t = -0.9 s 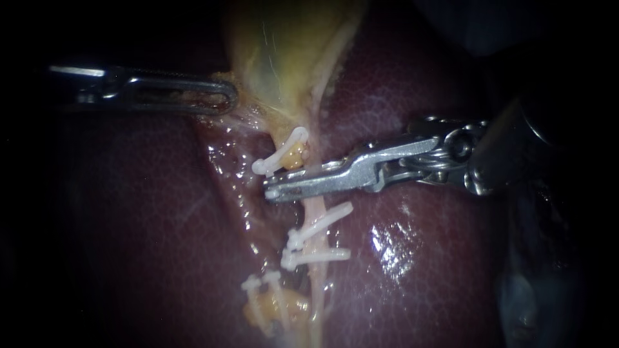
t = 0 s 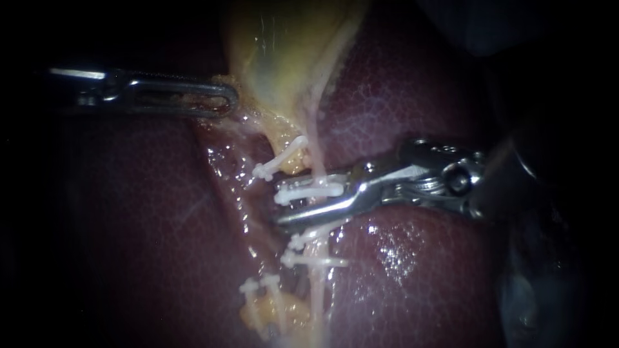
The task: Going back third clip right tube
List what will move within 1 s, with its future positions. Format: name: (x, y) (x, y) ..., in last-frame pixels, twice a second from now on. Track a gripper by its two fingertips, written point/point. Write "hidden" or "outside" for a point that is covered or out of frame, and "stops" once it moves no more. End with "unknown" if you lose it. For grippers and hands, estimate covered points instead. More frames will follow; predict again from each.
right gripper: (278, 181)/(277, 221) (311, 176)/(308, 228) (353, 168)/(351, 230)

